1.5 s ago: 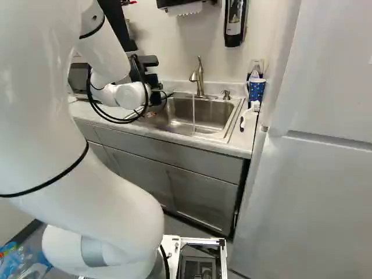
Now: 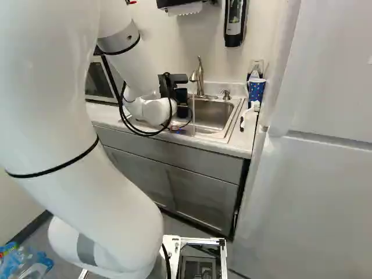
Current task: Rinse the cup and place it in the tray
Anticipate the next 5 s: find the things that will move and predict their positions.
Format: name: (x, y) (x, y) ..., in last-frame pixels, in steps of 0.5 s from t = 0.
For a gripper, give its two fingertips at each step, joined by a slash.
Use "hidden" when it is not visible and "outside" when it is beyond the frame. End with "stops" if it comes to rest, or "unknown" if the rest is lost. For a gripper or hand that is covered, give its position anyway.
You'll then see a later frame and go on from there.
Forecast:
dark blue cup: (181, 103) (185, 103) (189, 104) (194, 105) stops
black robot gripper: (174, 95)/(189, 96) (178, 95)/(193, 96) (182, 96)/(197, 96) (186, 96)/(201, 96) stops

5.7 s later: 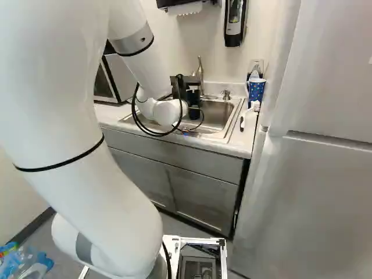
dark blue cup: (194, 105) (194, 105) (191, 105) (182, 105) (173, 100) (165, 95) (158, 92) (156, 89) stops
black robot gripper: (186, 96)/(201, 96) (186, 96)/(201, 96) (183, 98)/(198, 98) (175, 98)/(189, 99) (166, 94)/(181, 95) (158, 90)/(173, 91) (151, 87)/(166, 88) (150, 83)/(165, 87) (151, 82)/(164, 89) (153, 81)/(163, 91) (156, 80)/(162, 93)

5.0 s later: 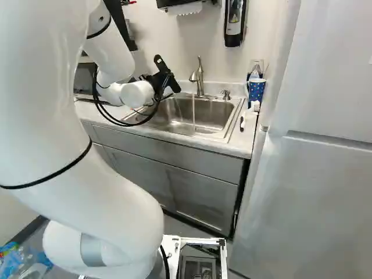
black robot gripper: (156, 80)/(162, 93) (158, 80)/(161, 95) (160, 80)/(160, 96) (162, 82)/(159, 96) (164, 82)/(159, 96) (164, 83)/(159, 96) (164, 83)/(159, 96) (163, 81)/(159, 96) (160, 80)/(161, 95) (158, 80)/(161, 94) (156, 80)/(162, 93)

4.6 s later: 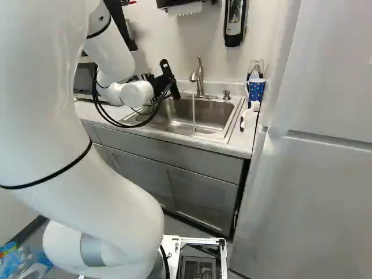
dark blue cup: (158, 88) (157, 88) (156, 88) (156, 88) (156, 88) (156, 88) (155, 88) (152, 86) (149, 85) stops
black robot gripper: (158, 80)/(162, 94) (155, 80)/(162, 92) (153, 81)/(163, 91) (151, 82)/(164, 89) (150, 84)/(165, 87) (150, 84)/(165, 86) (148, 84)/(164, 85) (145, 82)/(160, 83) (141, 81)/(157, 82) (141, 82)/(156, 83) (141, 84)/(156, 85)

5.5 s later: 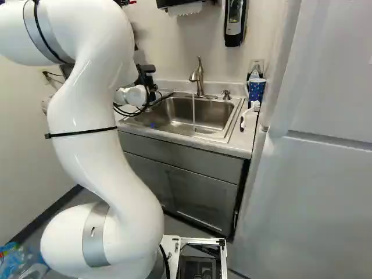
black robot gripper: (141, 87)/(156, 88) (138, 85)/(159, 87) (136, 82)/(161, 84) (134, 76)/(161, 78) (133, 71)/(159, 72) (135, 65)/(162, 66) (142, 57)/(169, 58) (149, 53)/(176, 55) (156, 51)/(183, 53) (163, 49)/(189, 50) (168, 46)/(194, 48)

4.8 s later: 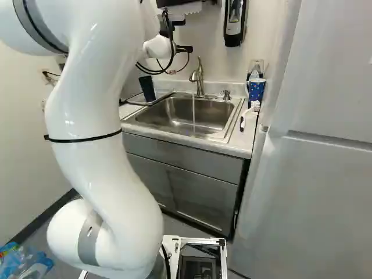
black robot gripper: (166, 48)/(192, 49) (171, 45)/(197, 46) (179, 47)/(200, 48) (188, 49)/(201, 50) (195, 51)/(201, 51) (196, 52)/(200, 53) (196, 53)/(200, 55) (196, 54)/(200, 55) (196, 55)/(200, 56) (196, 57)/(200, 58) (198, 65)/(202, 67)

